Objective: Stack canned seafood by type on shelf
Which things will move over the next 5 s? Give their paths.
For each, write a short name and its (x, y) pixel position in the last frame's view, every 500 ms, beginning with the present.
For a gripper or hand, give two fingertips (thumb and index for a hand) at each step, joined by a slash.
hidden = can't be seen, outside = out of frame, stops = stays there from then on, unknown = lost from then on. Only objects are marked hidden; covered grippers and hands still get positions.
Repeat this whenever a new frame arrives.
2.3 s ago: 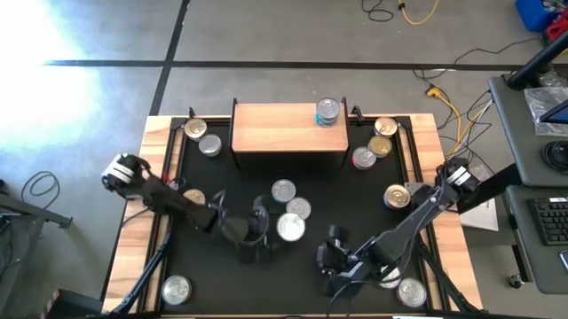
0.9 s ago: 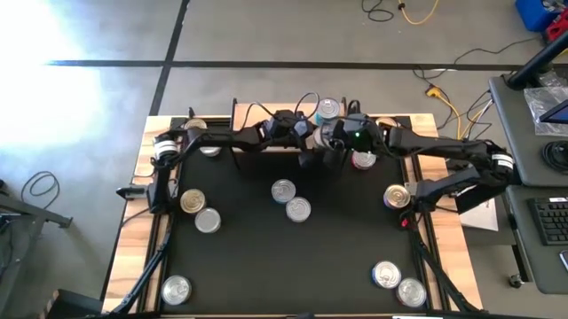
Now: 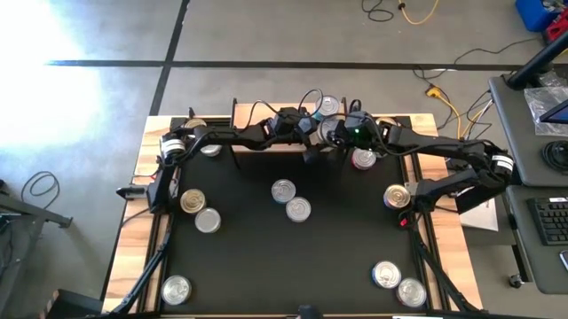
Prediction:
left gripper: (327, 121)/(330, 145) (327, 121)/(329, 145) (326, 121)/(329, 145) (320, 117)/(325, 147) (309, 120)/(316, 152) (298, 136)/(301, 166) (292, 150)/(298, 174) (287, 167)/(295, 182) (289, 174)/(294, 198) (286, 191)/(283, 222) (278, 207)/(273, 239)
right gripper: (321, 145)/(323, 121) (321, 145)/(323, 121) (320, 144)/(324, 121) (320, 144)/(324, 121) (320, 144)/(324, 121) (320, 145)/(324, 120) (322, 147)/(326, 118) (345, 148)/(348, 119) (356, 168)/(357, 139) (361, 171)/(363, 142) (364, 165)/(368, 138)

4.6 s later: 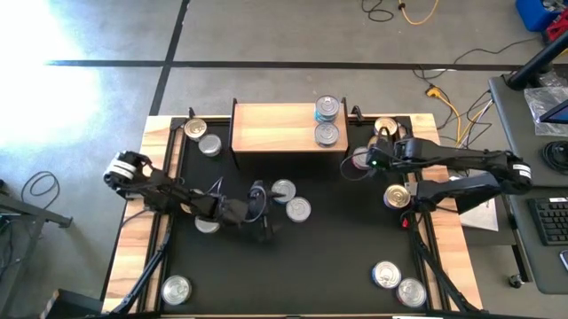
gold-lidded can: (380, 147) (380, 147) hidden hidden hidden (375, 160) (377, 164) (377, 166) (374, 171) (364, 192) (342, 212)
silver can with red label: (363, 159) (363, 159) (363, 159) (363, 159) (361, 160) (355, 164) stops
left gripper: (285, 195)/(280, 227) (276, 210)/(271, 242) (275, 209)/(270, 240) (273, 207)/(270, 239) (272, 206)/(270, 238) (272, 206)/(270, 238) (272, 206)/(270, 238) (271, 208)/(269, 240) (270, 210)/(268, 242) (269, 207)/(269, 240) (268, 203)/(269, 235)
right gripper: (362, 171)/(364, 142) (364, 164)/(369, 137) (366, 163)/(370, 137) (368, 162)/(370, 136) (369, 164)/(370, 139) (370, 171)/(370, 147) (372, 176)/(371, 152) (373, 178)/(371, 155) (371, 182)/(369, 159) (362, 204)/(357, 182) (343, 223)/(334, 202)

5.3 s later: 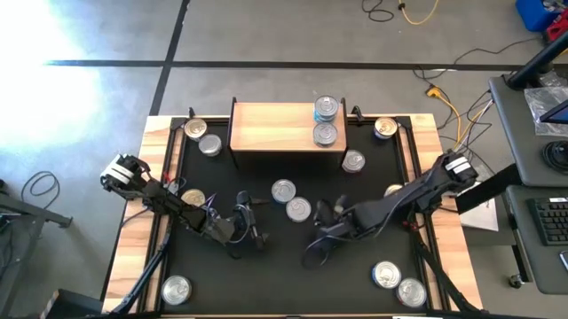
gold-lidded can: (342, 212) (343, 214) (336, 217) (319, 219) (306, 219) (301, 222) (297, 225) (293, 227) (291, 228) stops
silver pull-tab can: (298, 209) (298, 209) (298, 209) (294, 207) (289, 204) stops
left gripper: (269, 202)/(269, 235) (269, 202)/(269, 235) (270, 203)/(270, 236) (269, 204)/(271, 237) (269, 205)/(271, 238) (268, 210)/(270, 242) (269, 218)/(271, 246) (272, 225)/(275, 251) (273, 227)/(277, 252) stops
right gripper: (343, 223)/(334, 202) (344, 225)/(336, 203) (337, 228)/(329, 205) (320, 231)/(313, 208) (307, 232)/(301, 209) (303, 235)/(297, 211) (300, 238)/(294, 214) (296, 240)/(291, 215) (295, 241)/(290, 216) stops

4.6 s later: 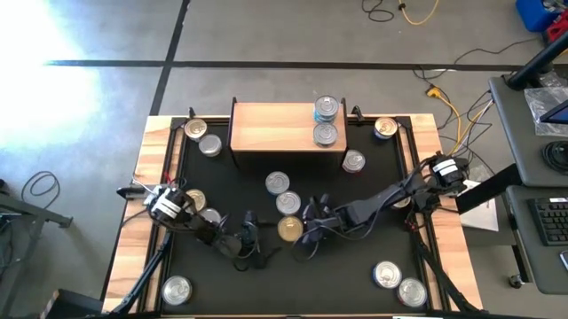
gold-lidded can: (290, 229) (286, 231) (282, 233) (276, 235) (272, 236) (274, 236) (276, 234) (287, 221) (310, 177) (319, 149) (323, 139)
left gripper: (279, 224)/(280, 248) (277, 226)/(279, 250) (275, 228)/(278, 252) (272, 227)/(275, 252) (270, 225)/(272, 251) (274, 224)/(277, 250) (276, 222)/(276, 248) (287, 209)/(285, 236) (308, 165)/(308, 189) (318, 137)/(318, 162) (324, 127)/(322, 152)
right gripper: (295, 241)/(289, 216) (291, 243)/(285, 219) (286, 246)/(281, 221) (281, 247)/(275, 222) (276, 248)/(271, 223) (277, 249)/(272, 223) (283, 253)/(279, 221) (306, 234)/(302, 206) (322, 197)/(321, 175) (330, 174)/(330, 153) (327, 160)/(330, 136)

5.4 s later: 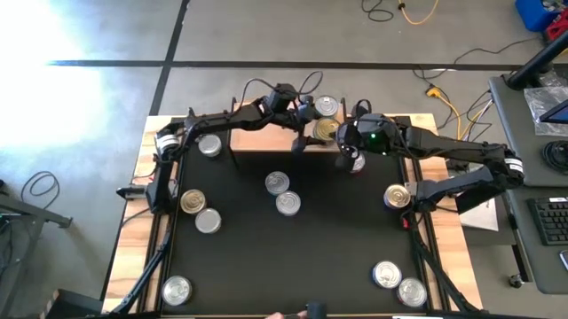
human hand: (300, 317)/(306, 312) (302, 316)/(307, 310) (300, 315)/(306, 307) (300, 316)/(305, 307) (301, 317)/(306, 311) (302, 317)/(308, 310) (304, 315)/(310, 305) (296, 316)/(299, 309) (289, 316)/(288, 313) (289, 316)/(288, 312) (282, 316)/(280, 310)

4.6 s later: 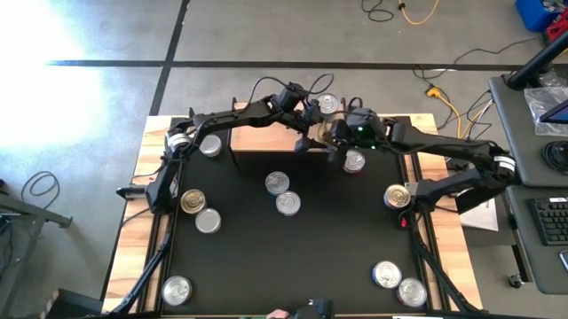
left gripper: (332, 121)/(328, 146) (323, 123)/(318, 144) (317, 125)/(313, 149) (305, 124)/(305, 149) (288, 118)/(295, 143) (287, 116)/(294, 143) (288, 121)/(295, 146) (281, 135)/(282, 164) (264, 166)/(262, 196) (255, 194)/(250, 223) (253, 212)/(247, 242)
right gripper: (319, 144)/(324, 121) (320, 144)/(325, 121) (318, 144)/(322, 121) (316, 144)/(321, 121) (317, 144)/(322, 120) (319, 142)/(323, 118) (319, 142)/(324, 117) (315, 144)/(319, 115) (304, 182)/(317, 163) (288, 209)/(291, 185) (282, 219)/(282, 192)

